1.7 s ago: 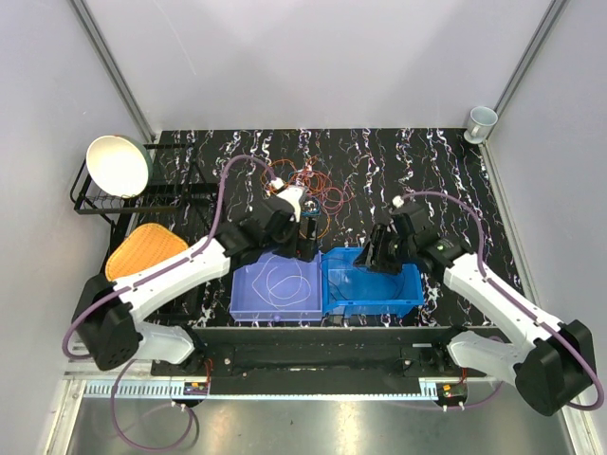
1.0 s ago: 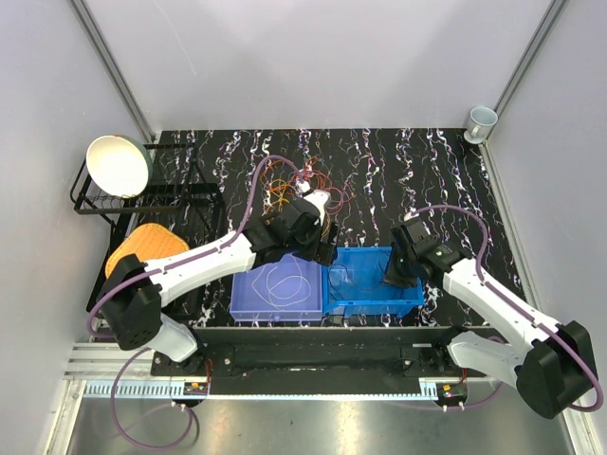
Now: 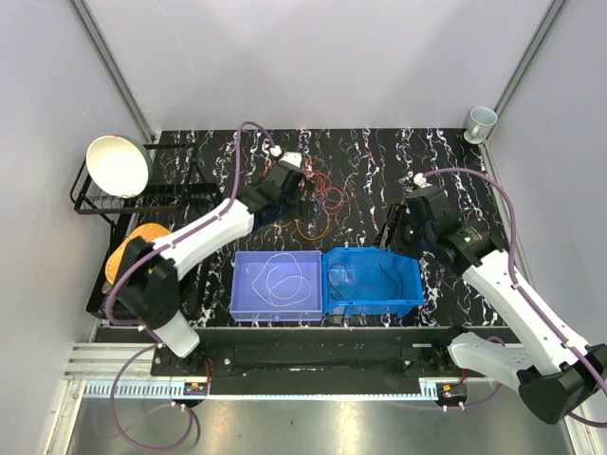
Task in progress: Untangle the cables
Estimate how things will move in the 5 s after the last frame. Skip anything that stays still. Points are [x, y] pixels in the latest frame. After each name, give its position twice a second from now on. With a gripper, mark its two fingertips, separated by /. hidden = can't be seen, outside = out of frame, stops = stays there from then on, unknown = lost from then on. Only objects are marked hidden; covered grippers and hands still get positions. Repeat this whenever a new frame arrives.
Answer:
yellow cable: [297, 208] [297, 210] [298, 211] [301, 216] [298, 174] [338, 216] [338, 218] [338, 219] [338, 219] [341, 195] [327, 192]
robot's left gripper: [279, 210]/[309, 212] [279, 212]/[303, 212] [286, 217]/[303, 217] [298, 215]/[298, 215] [300, 166]/[307, 166] [279, 198]/[307, 202] [290, 213]/[312, 217] [292, 220]/[307, 222] [299, 220]/[299, 220] [313, 177]/[313, 177] [311, 153]/[311, 153]
robot's right gripper: [375, 243]/[391, 248] [373, 246]/[391, 250] [370, 247]/[388, 250] [369, 247]/[386, 250] [366, 246]/[383, 249] [366, 244]/[382, 248] [365, 246]/[382, 249] [364, 247]/[381, 251] [364, 248]/[381, 251] [364, 235]/[381, 237] [355, 201]/[372, 202]

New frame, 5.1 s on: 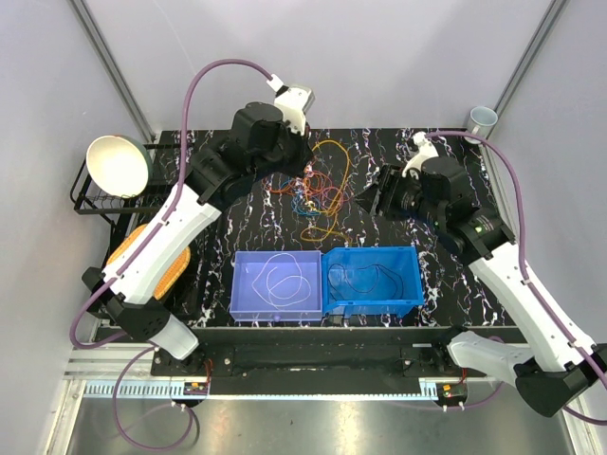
yellow cable: [325, 192] [327, 194] [329, 189] [329, 181] [308, 186] [296, 194] [276, 226] [277, 261] [286, 272] [282, 275] [280, 276]
robot's left gripper: [312, 154]/[312, 154] [316, 158]/[316, 158] [317, 163]/[317, 163] [307, 148]/[307, 148] [271, 144]/[271, 144] [248, 154]/[248, 154] [231, 193]/[231, 193] [262, 240]/[262, 240] [270, 250]/[271, 250] [246, 253]/[277, 254] [260, 247]/[279, 246]
robot's right gripper: [354, 199]/[371, 201] [340, 194]/[355, 196] [340, 195]/[340, 195] [344, 158]/[344, 158] [334, 163]/[334, 163] [323, 170]/[323, 170] [309, 211]/[315, 208] [324, 225]/[341, 224] [333, 227]/[351, 227] [335, 229]/[354, 229] [337, 232]/[356, 232]

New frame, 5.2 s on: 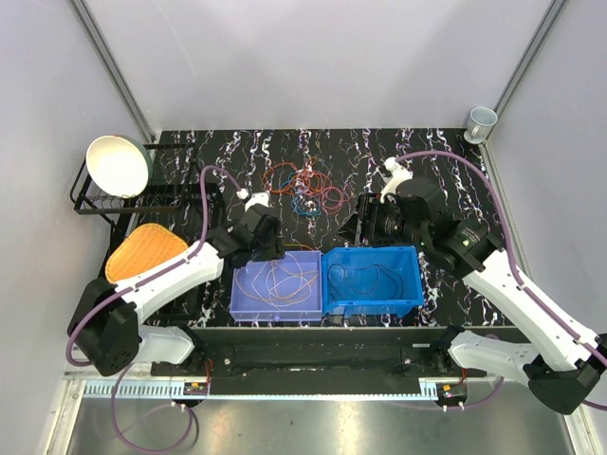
yellow cable: [280, 276] [279, 276] [279, 274] [279, 271] [278, 268] [274, 266] [273, 268] [278, 281] [279, 277] [277, 257] [278, 259]
white cable: [282, 281] [281, 280] [281, 278] [281, 274] [280, 271] [279, 271] [280, 275] [284, 280] [286, 273] [284, 258] [285, 261]
robot's left gripper: [264, 250]/[282, 249] [265, 252]/[278, 251] [267, 256]/[277, 255] [275, 254]/[275, 254] [270, 247]/[270, 247] [261, 244]/[261, 244] [266, 248]/[266, 248] [267, 263]/[267, 263] [266, 251]/[266, 251] [261, 236]/[261, 236] [264, 240]/[264, 240]
robot's right gripper: [338, 232]/[357, 231] [337, 233]/[356, 231] [336, 233]/[355, 232] [336, 233]/[355, 232] [336, 235]/[354, 234] [336, 237]/[353, 237] [337, 238]/[354, 238] [337, 241]/[355, 241] [337, 242]/[354, 242] stops

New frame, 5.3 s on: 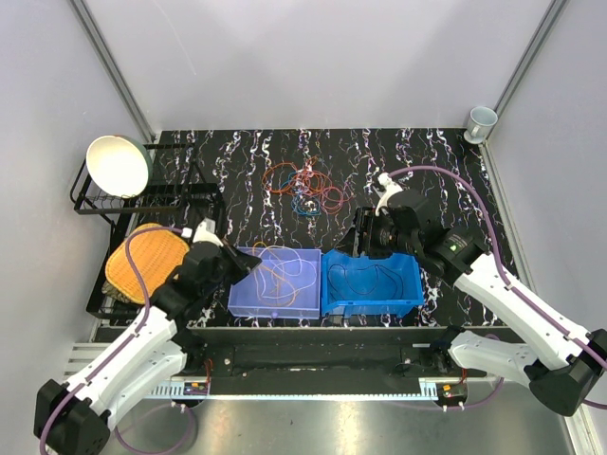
blue cable: [303, 199] [303, 199] [303, 199] [303, 199] [303, 199] [303, 199] [303, 199] [302, 186] [302, 173] [300, 177] [297, 164]
orange cable: [297, 178] [297, 178] [297, 178] [297, 178] [297, 178] [297, 178] [297, 178] [304, 187] [311, 196] [308, 199] [306, 200]
robot's left gripper: [259, 259]/[259, 259] [257, 272]/[264, 266] [238, 248]/[258, 237] [253, 227]/[273, 222] [275, 202]/[289, 199] [286, 204]/[298, 202] [293, 205]/[293, 205] [295, 178]/[295, 178] [296, 140]/[296, 140] [293, 155]/[293, 155] [289, 138]/[289, 138]
robot's right gripper: [337, 247]/[353, 247] [335, 247]/[352, 247] [335, 247]/[351, 247] [330, 246]/[346, 247] [332, 251]/[349, 251] [331, 254]/[348, 253] [331, 256]/[347, 255] [331, 249]/[348, 247] [345, 226]/[362, 219] [328, 212]/[343, 205] [306, 196]/[321, 190]

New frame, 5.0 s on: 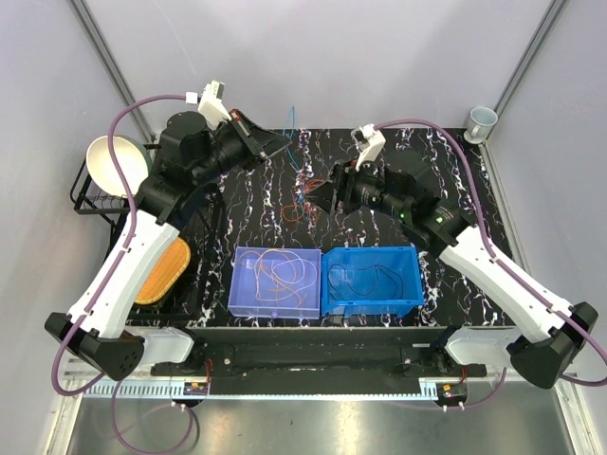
blue cable: [297, 163] [297, 163] [309, 169] [326, 135] [337, 139] [337, 139] [335, 137] [338, 136] [343, 138] [352, 148] [371, 175]
orange cable: [305, 200] [305, 200] [307, 198] [316, 195] [316, 198] [320, 201] [325, 206] [328, 209] [323, 214] [318, 214] [318, 212]
robot's left gripper: [289, 138]/[289, 138] [290, 138]/[290, 138] [283, 142]/[295, 134] [268, 183]/[288, 177] [289, 205]/[307, 209] [297, 200]/[316, 208] [314, 197]/[320, 199] [299, 192]/[326, 203] [303, 185]/[330, 198] [307, 183]/[311, 184] [249, 191]/[283, 195]
robot's right gripper: [306, 195]/[320, 189] [295, 187]/[310, 180] [300, 176]/[300, 176] [330, 125]/[330, 125] [334, 118]/[334, 118] [334, 118]/[334, 118] [335, 116]/[335, 116] [340, 113]/[340, 113] [340, 113]/[340, 113] [348, 117]/[348, 117] [369, 160]/[369, 160]

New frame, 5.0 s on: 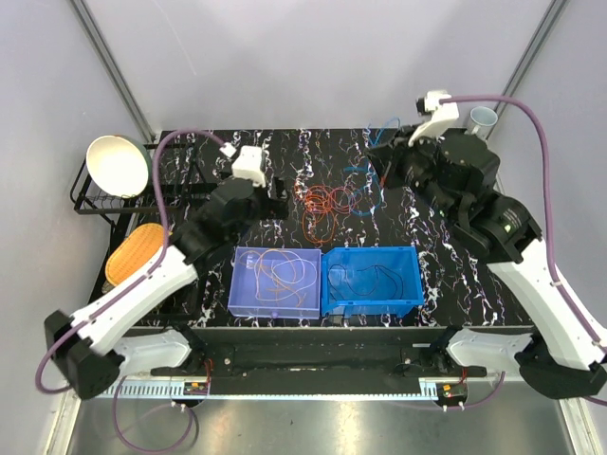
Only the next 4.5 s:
blue cable: [371, 171] [368, 220] [365, 244] [363, 267] [361, 282] stops
orange cable: [318, 212] [318, 212] [318, 212] [318, 212] [318, 212] [318, 212] [318, 212] [318, 212] [318, 196] [313, 144]
pink cable: [335, 199] [335, 199] [335, 199] [335, 199] [335, 199] [335, 199] [335, 199] [335, 199] [332, 184] [323, 137]
robot's left gripper: [254, 189]/[288, 193] [216, 217]/[252, 218] [207, 232]/[242, 231] [207, 233]/[242, 232] [225, 227]/[259, 228] [273, 193]/[304, 192] [286, 185]/[311, 181] [301, 186]/[301, 186] [308, 167]/[308, 167] [310, 90]/[310, 90]
robot's right gripper: [367, 150]/[367, 150] [365, 216]/[365, 216] [362, 270]/[362, 270] [363, 273]/[393, 280] [368, 252]/[400, 260] [367, 255]/[399, 261] [364, 259]/[396, 263] [360, 260]/[392, 263] stops

